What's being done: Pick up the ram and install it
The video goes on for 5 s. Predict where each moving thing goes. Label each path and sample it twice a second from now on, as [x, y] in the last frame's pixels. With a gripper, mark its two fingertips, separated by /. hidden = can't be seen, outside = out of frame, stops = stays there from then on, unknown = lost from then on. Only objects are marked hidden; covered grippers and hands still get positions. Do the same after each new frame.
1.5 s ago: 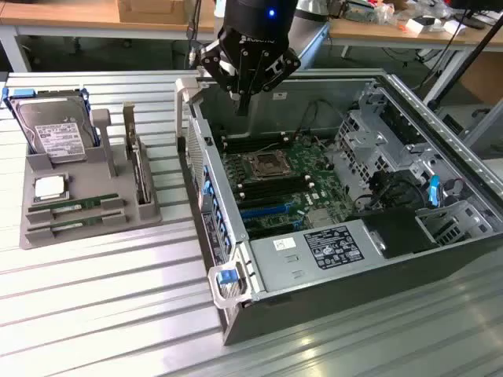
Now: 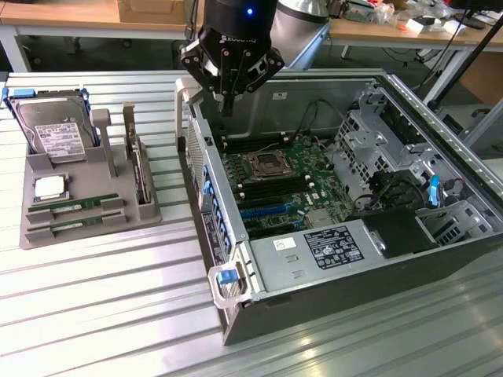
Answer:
gripper: [227, 113]/[226, 113] [225, 113]/[225, 113] [222, 114]/[221, 114] [219, 114]/[218, 114] [217, 114]/[216, 114] [215, 114]/[214, 114] [213, 114]/[213, 114] [211, 114]/[211, 114] [209, 115]/[209, 115] [206, 115]/[206, 115] [203, 115]/[202, 115]

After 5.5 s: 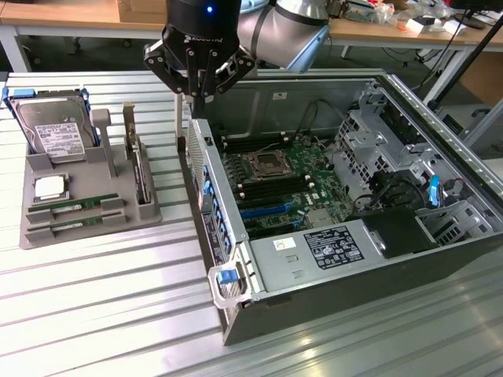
gripper: [200, 115]/[199, 115] [197, 115]/[196, 115] [193, 116]/[193, 116] [191, 116]/[190, 116] [187, 116]/[186, 116] [183, 116]/[182, 116] [177, 117]/[176, 117] [173, 117]/[172, 117] [169, 117]/[169, 117] [167, 117]/[166, 117] [165, 117]/[164, 118]

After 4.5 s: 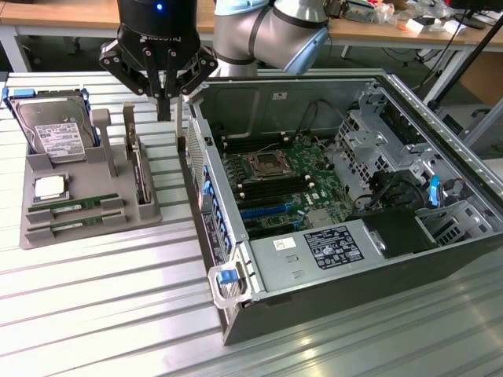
gripper: [167, 117]/[166, 117] [165, 117]/[164, 118] [161, 118]/[161, 118] [159, 118]/[159, 118] [156, 118]/[156, 118] [154, 118]/[153, 118] [150, 118]/[150, 118] [146, 119]/[146, 119] [144, 119]/[143, 119] [140, 119]/[140, 119] [137, 119]/[136, 119]

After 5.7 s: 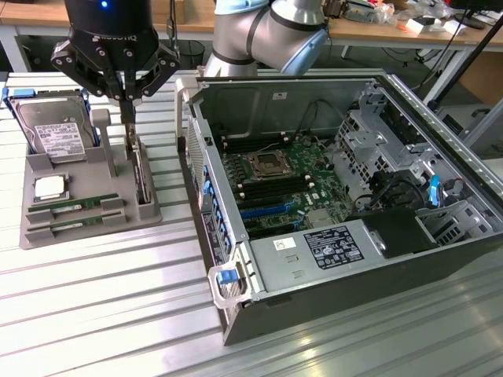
gripper: [132, 120]/[131, 120] [129, 120]/[128, 120] [126, 120]/[125, 120] [123, 120]/[123, 120] [122, 120]/[121, 120] [118, 121]/[117, 121] [112, 121]/[112, 121] stops

